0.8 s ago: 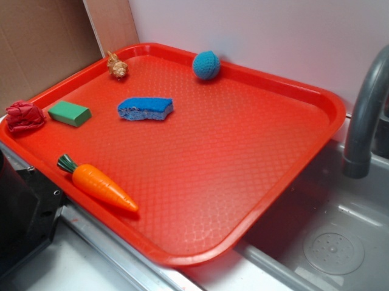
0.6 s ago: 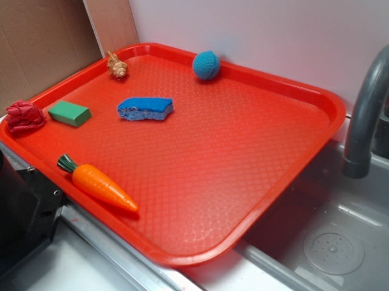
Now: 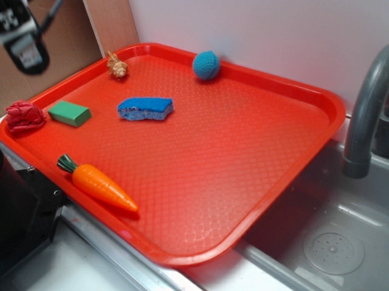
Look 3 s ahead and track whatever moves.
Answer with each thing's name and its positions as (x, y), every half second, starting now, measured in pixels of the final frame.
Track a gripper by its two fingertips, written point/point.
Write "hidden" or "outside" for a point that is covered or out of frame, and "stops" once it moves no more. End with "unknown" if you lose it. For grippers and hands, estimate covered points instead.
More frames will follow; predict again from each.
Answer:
orange toy carrot: (98, 184) (98, 184) (98, 184) (98, 184) (114, 173) (134, 158) (146, 150)
robot's right gripper: (41, 44)/(48, 65) (56, 58)/(55, 85) (82, 114)/(62, 146) (96, 155)/(65, 191) (132, 156)/(112, 188) (141, 154)/(128, 180) (105, 143)/(100, 166)

